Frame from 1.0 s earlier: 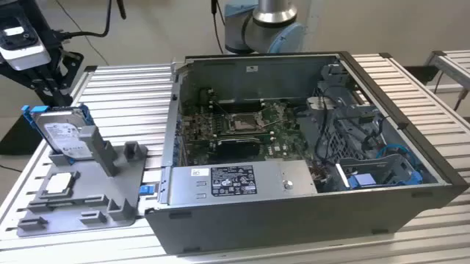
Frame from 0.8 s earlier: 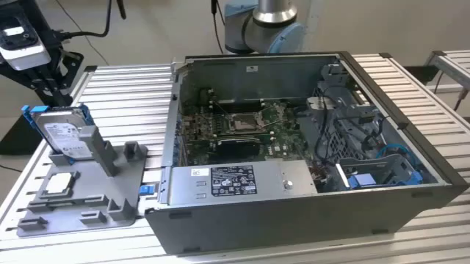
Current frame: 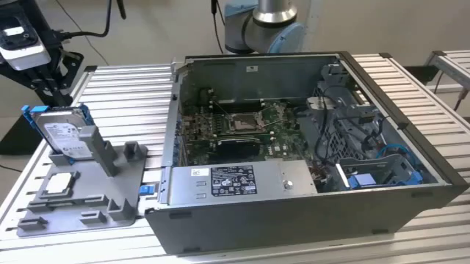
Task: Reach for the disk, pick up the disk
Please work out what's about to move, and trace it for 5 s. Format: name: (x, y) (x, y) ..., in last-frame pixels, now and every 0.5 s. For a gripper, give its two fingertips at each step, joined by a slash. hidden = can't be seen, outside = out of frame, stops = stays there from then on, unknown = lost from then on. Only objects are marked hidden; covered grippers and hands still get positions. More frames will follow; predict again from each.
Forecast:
gripper: (66, 107)/(66, 107) (66, 107)/(66, 107) (67, 103)/(67, 103) (60, 102)/(60, 102) (49, 103)/(49, 103) (41, 102)/(41, 102) (35, 101)/(35, 101) stops

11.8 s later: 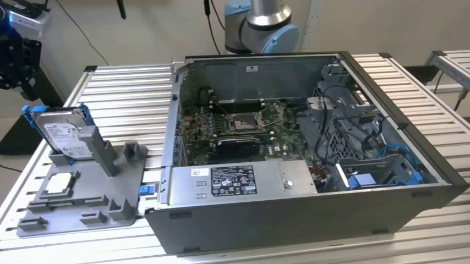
gripper: (31, 102)/(31, 102) (31, 103)/(31, 103) (30, 103)/(30, 103) (30, 103)/(30, 103) (30, 103)/(30, 103) (30, 103)/(30, 103) (32, 105)/(32, 105) (34, 108)/(34, 108) (37, 112)/(37, 112) (47, 97)/(25, 126) (49, 100)/(28, 129)

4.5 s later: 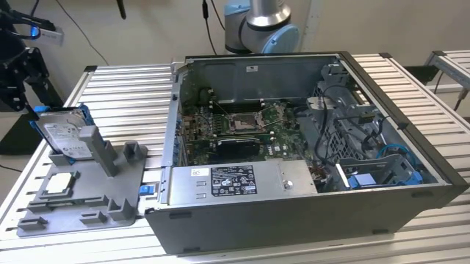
gripper: (47, 97)/(25, 126) (49, 100)/(28, 129) (51, 104)/(32, 133) (53, 107)/(35, 136) (55, 110)/(37, 139) (57, 113)/(40, 141) (59, 115)/(42, 144) (60, 118)/(44, 147) stops

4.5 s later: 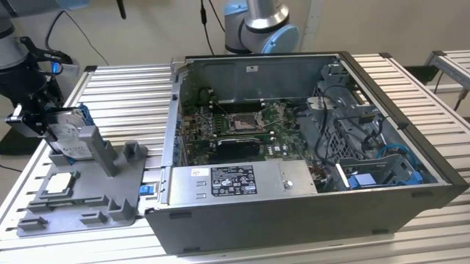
gripper: (62, 118)/(46, 147) (62, 118)/(47, 147) (58, 136)/(58, 136) stops

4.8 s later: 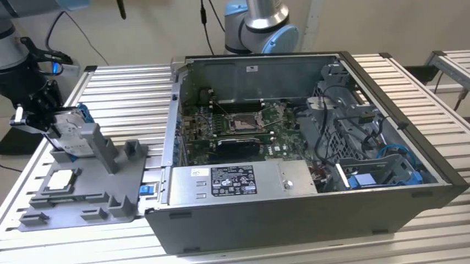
hard disk in blue caddy: (67, 131) (67, 131) (67, 131) (67, 131) (67, 131) (66, 130) (66, 130) (65, 129) (64, 127) (62, 124) (60, 122)
gripper: (57, 136)/(57, 136) (57, 136)/(57, 136) (58, 136)/(58, 136) (58, 136)/(58, 136) (58, 136)/(58, 136) (58, 135)/(58, 135) (56, 134)/(56, 134) (55, 132)/(55, 132) (54, 130)/(54, 130) (51, 128)/(51, 128) (47, 124)/(47, 124)

